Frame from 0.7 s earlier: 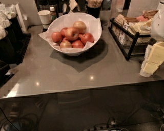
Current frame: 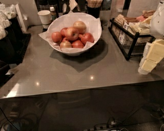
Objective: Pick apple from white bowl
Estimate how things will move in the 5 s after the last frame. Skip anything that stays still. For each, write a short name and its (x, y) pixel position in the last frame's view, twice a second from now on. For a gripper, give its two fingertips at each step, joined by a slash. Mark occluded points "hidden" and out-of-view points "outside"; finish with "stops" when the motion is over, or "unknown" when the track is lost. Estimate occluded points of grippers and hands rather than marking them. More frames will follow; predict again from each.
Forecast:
cream robot gripper: (144, 73)/(141, 70) (133, 61)/(131, 58) (123, 49)/(121, 45) (111, 41)/(109, 37) (94, 42)/(94, 38) (82, 41)/(82, 38) (79, 40)/(79, 36) (75, 39)/(75, 35) (71, 39)/(71, 34) (66, 38)/(67, 32) (64, 39)/(66, 31)

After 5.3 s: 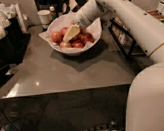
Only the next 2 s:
red-yellow apple: (72, 34) (72, 33) (72, 32) (71, 31) (71, 30)
cream robot gripper: (65, 41)/(67, 31) (68, 40)/(70, 30) (69, 40)/(70, 29) (69, 39)/(70, 28) (68, 37)/(70, 27)

